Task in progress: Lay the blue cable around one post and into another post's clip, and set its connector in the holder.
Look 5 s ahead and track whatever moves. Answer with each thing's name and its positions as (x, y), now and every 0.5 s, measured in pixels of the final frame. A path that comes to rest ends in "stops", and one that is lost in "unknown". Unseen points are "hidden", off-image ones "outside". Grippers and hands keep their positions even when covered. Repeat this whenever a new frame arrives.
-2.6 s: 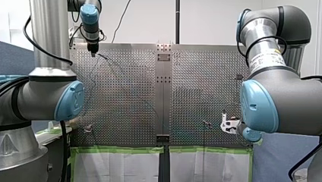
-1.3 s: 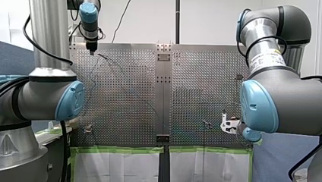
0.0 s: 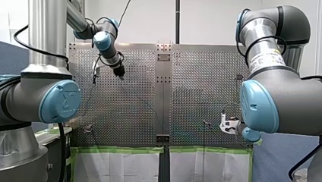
blue cable: (147, 102) (147, 102) (146, 105) (146, 108) (145, 111) (145, 111) (146, 110) (146, 110) (146, 112) stops
robot's left gripper: (123, 76) (132, 96) (144, 109) (156, 114) (154, 121) (156, 122) (161, 119) (163, 119) (164, 125) (166, 125) (167, 127)

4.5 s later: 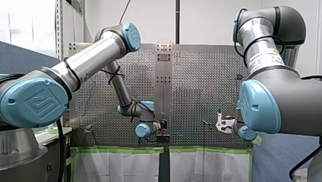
robot's left gripper: (166, 125) (167, 127) (168, 128) (170, 137) (171, 133) (170, 134) (170, 133) (171, 129) stops

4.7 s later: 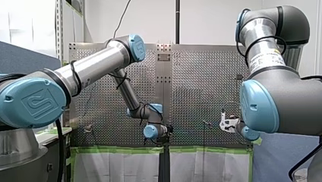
blue cable: (148, 111) (148, 111) (148, 111) (148, 111) (148, 110) (149, 108) (151, 105) (152, 103) (153, 102) (154, 101) (155, 100)
robot's left gripper: (172, 130) (172, 130) (172, 130) (172, 130) (174, 131) (180, 129) (185, 128) (192, 127) (196, 125) (200, 124) (202, 125)
robot's right gripper: (233, 121) (233, 120) (233, 120) (233, 120) (233, 121) (234, 121) (240, 121) (244, 120) (247, 119) (250, 119) (254, 120)

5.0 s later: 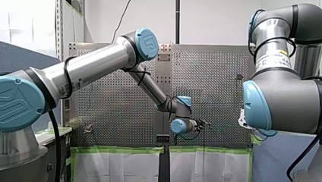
robot's left gripper: (202, 125) (204, 127) (201, 125) (196, 124) (192, 123) (191, 124) (193, 126) (194, 122) stops
robot's right gripper: (254, 120) (260, 123) (259, 123) (254, 120) (250, 119) (250, 120) (252, 125) (251, 125) (254, 125) stops

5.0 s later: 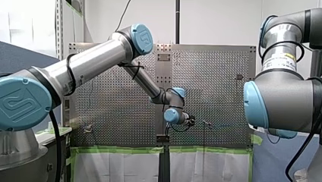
robot's left gripper: (194, 122) (190, 126) (190, 127) (190, 126) (189, 126) (187, 125) (188, 124) (188, 127) (188, 125) stops

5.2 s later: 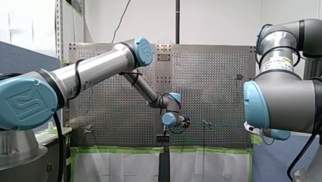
robot's left gripper: (189, 123) (191, 125) (200, 125) (206, 126) (205, 123) (204, 123) (202, 123) (202, 123) (200, 122) (197, 111) (192, 98)

